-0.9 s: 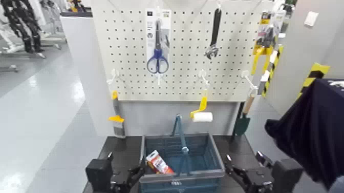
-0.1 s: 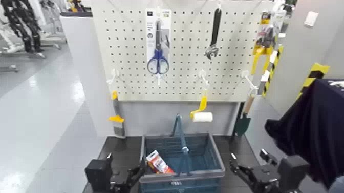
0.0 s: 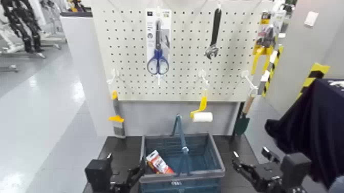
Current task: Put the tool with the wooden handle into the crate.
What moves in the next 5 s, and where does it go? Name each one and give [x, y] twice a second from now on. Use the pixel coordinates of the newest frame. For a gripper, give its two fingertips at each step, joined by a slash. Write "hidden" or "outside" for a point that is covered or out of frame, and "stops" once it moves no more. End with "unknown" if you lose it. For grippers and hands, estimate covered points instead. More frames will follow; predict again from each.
robot's right gripper: [234, 157]/[264, 150] [243, 149]/[271, 141] [249, 141]/[274, 132] [254, 133]/[278, 124] [251, 124]/[273, 115] [245, 117]/[265, 108] [240, 112]/[258, 103] [240, 106]/[249, 102] [244, 105]/[245, 104] [246, 104]/[247, 104] [248, 102]/[249, 101]

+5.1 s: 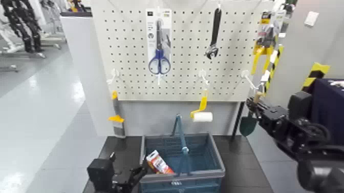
green trowel with wooden handle: [251, 115] [247, 114] [238, 114] [224, 124] [209, 137] [195, 149] [192, 157] [197, 162] [195, 165] stops
robot's right gripper: [249, 101]/[250, 101] [246, 100]/[248, 99] [238, 98]/[240, 98] [226, 106]/[227, 106] [203, 121]/[204, 121] [193, 134]/[194, 134] [189, 138]/[197, 135] [193, 137]/[213, 132] [210, 131]/[236, 126] [226, 141]/[257, 137] [231, 162]/[265, 158]

